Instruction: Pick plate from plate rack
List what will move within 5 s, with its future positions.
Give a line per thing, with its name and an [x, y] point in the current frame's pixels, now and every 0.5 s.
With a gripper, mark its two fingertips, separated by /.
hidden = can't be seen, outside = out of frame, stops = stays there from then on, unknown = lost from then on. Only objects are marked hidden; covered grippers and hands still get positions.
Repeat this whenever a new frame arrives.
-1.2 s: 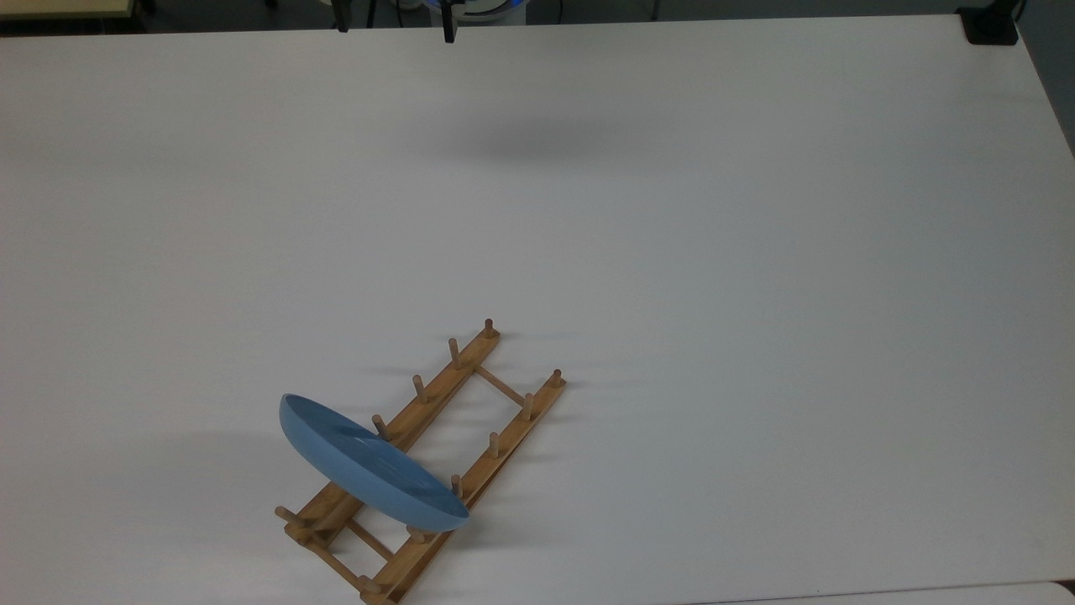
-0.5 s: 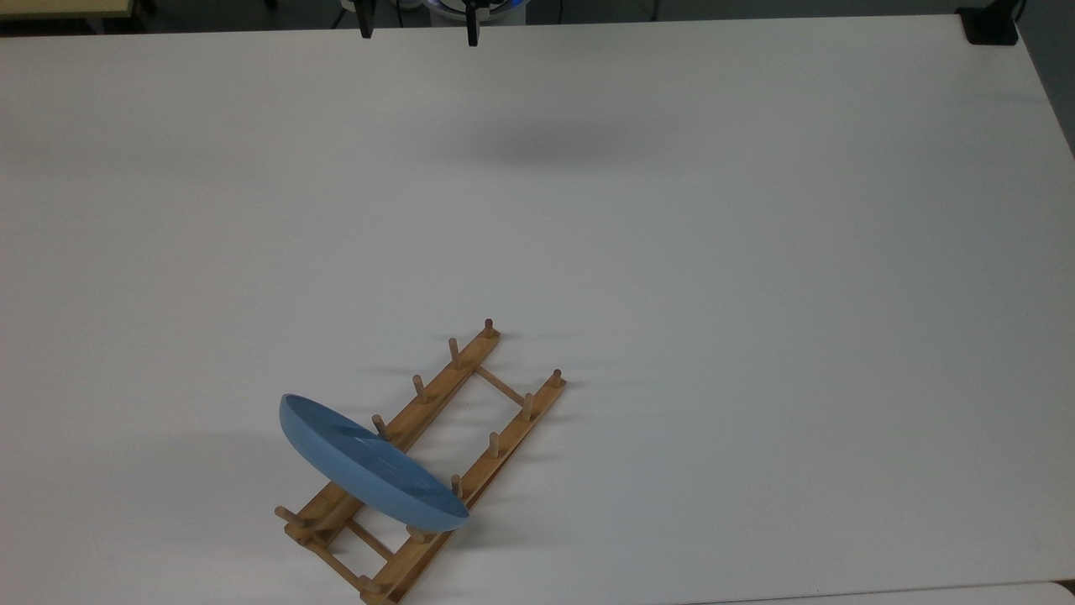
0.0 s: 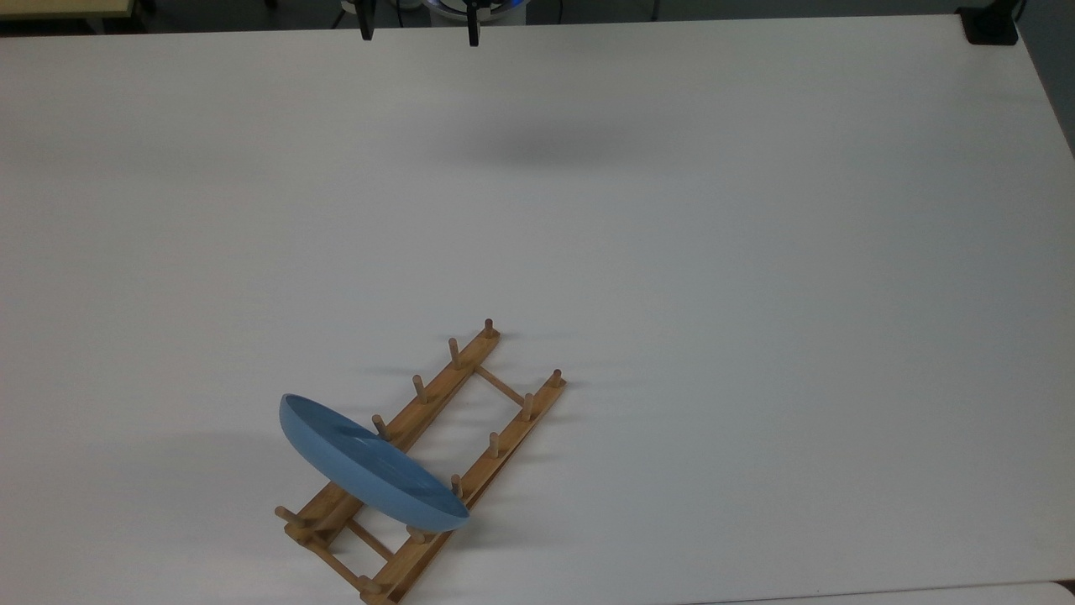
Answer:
blue plate: [373, 464] [373, 464] [373, 464] [373, 464] [373, 464] [370, 464] [357, 474] [345, 474] [365, 402] [439, 208] [453, 133]
wooden plate rack: [428, 465] [428, 465] [428, 465] [428, 465] [428, 465] [427, 466] [431, 487] [438, 511] stops
gripper: [373, 36]/[469, 40] [329, 51]/[427, 42] [235, 206]/[343, 206] [206, 323]/[308, 336] [237, 395]/[320, 406] [250, 416]/[300, 423] [270, 431]/[278, 433] [258, 427]/[266, 428] [280, 344]/[287, 345] [357, 171]/[363, 171] [376, 115]/[382, 114]

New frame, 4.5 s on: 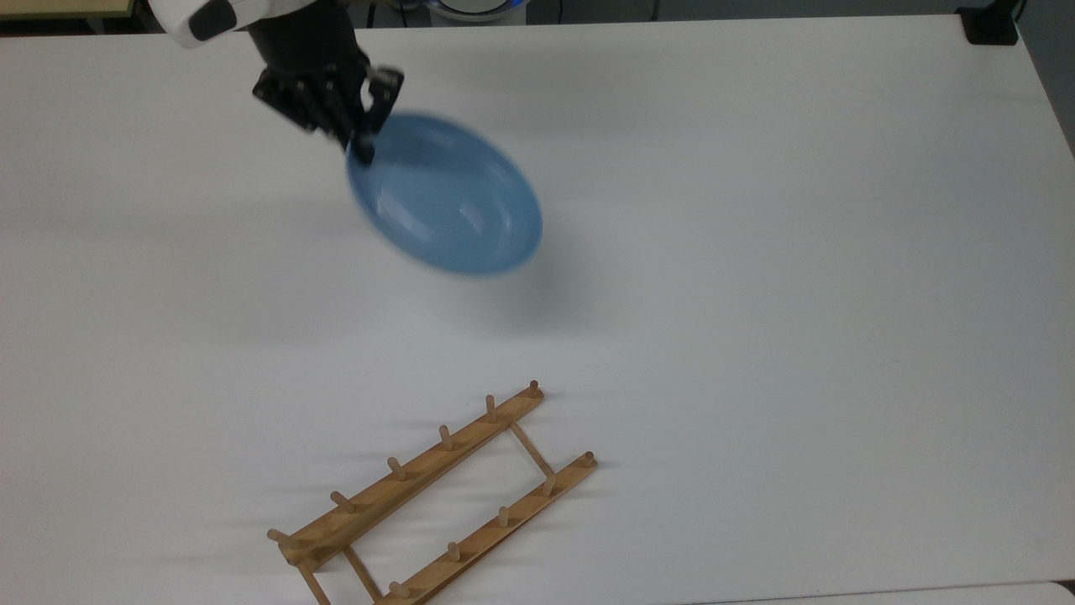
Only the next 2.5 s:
blue plate: [443, 193] [454, 128] [454, 170] [459, 184] stops
gripper: [360, 158]/[366, 158] [378, 118]/[383, 116] [386, 175]/[391, 173] [392, 191]/[403, 188] [331, 192]/[396, 183] [316, 57]/[400, 55]

